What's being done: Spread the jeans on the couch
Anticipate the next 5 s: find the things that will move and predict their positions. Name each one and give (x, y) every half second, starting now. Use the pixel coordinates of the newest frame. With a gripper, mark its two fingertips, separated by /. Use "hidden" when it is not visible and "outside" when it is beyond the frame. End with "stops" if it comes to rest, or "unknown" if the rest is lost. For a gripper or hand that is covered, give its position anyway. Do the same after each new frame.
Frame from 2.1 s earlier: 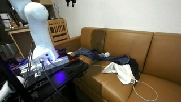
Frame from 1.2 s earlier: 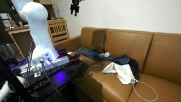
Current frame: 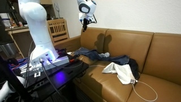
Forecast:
gripper: (84, 32)/(83, 28) (86, 39)/(86, 34) (87, 41)/(88, 37) (91, 47)/(92, 43) (91, 47)/(92, 43) (93, 51)/(95, 47) (94, 52)/(95, 48) (94, 52)/(95, 48) (95, 51)/(96, 49) (97, 50)/(97, 50) (95, 48)/(95, 48)

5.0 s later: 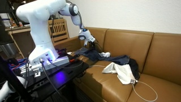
blue jeans: (99, 56) (98, 54) (99, 52) (100, 52) (102, 53) (103, 55) (103, 54) (103, 54) (103, 56) stops
gripper: (95, 48)/(95, 48) (94, 39)/(94, 39) (95, 36)/(95, 36) (96, 32)/(96, 31) (101, 36)/(101, 36) (105, 44)/(105, 43) (101, 37)/(100, 34) (98, 37)/(97, 33) (105, 44)/(104, 41) (100, 43)/(100, 39) (93, 47)/(92, 43)

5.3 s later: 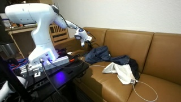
blue jeans: (103, 56) (103, 56) (103, 56) (103, 56) (103, 56) (102, 56) (101, 56) (100, 57) (96, 55) (94, 55) (91, 54)
small crumpled white cloth: (106, 56) (106, 56) (106, 56) (106, 56) (106, 56) (106, 56) (105, 56) (105, 57) (103, 56) stops
gripper: (92, 48)/(91, 44) (88, 51)/(86, 49) (86, 50)/(83, 49) (86, 56)/(83, 55) (86, 55)/(83, 55) (84, 54)/(84, 54) (78, 50)/(78, 50) (78, 50)/(78, 50) (74, 48)/(73, 48) (73, 48)/(73, 47) (71, 46)/(71, 46)

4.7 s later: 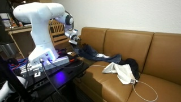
blue jeans: (93, 54) (90, 53) stops
gripper: (73, 47)/(72, 47) (70, 45)/(70, 45) (71, 45)/(70, 45) (74, 45)/(71, 44) (76, 42)/(71, 42) (74, 42)/(70, 41) (77, 41)/(73, 40) (74, 41)/(72, 40) (75, 42)/(73, 41) (83, 44)/(82, 42) (83, 46)/(82, 43)

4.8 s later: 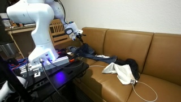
gripper: (84, 44)/(82, 41) (83, 47)/(81, 45) (84, 50)/(82, 47) (85, 52)/(83, 50) (86, 53)/(85, 51) (86, 51)/(85, 51) (87, 47)/(87, 47) (92, 41)/(92, 42) (94, 39)/(94, 39) (94, 37)/(94, 37) (94, 40)/(94, 41)

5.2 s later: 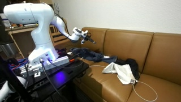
gripper: (96, 43)/(95, 42) (95, 45)/(95, 43) (98, 50)/(98, 47) (98, 50)/(98, 46) (103, 51)/(105, 47) (104, 58)/(106, 53) (104, 57)/(108, 53) (103, 60)/(108, 56) (100, 54)/(104, 51) (96, 54)/(102, 52) (96, 55)/(102, 53)

